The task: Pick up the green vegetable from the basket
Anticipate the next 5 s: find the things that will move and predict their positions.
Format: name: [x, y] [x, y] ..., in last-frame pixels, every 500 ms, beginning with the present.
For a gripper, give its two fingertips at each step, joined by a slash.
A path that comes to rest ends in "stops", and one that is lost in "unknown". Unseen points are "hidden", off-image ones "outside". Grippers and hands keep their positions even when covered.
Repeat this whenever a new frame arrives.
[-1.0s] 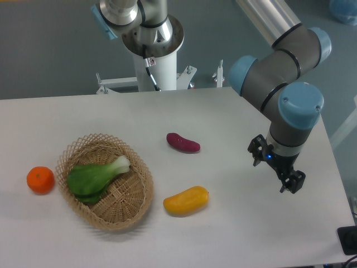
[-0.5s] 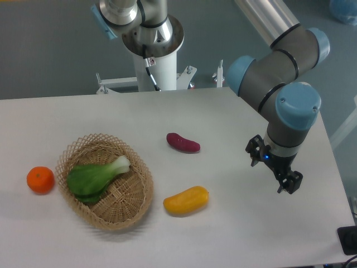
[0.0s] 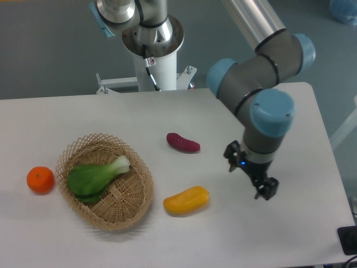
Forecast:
green bok choy: [95, 179] [95, 179] [95, 179] [95, 179] [95, 178] [94, 178] [95, 179] [96, 180] [113, 185] [156, 199] [213, 209]
gripper: [259, 195]/[235, 171] [203, 182]/[179, 161] [141, 185]/[119, 163] [115, 177]/[97, 155] [115, 186]/[98, 164] [114, 184]/[98, 162] [115, 185]/[99, 163] [110, 178]/[105, 172] [123, 178]/[117, 173] [170, 193]/[162, 188] [222, 203]/[214, 198]

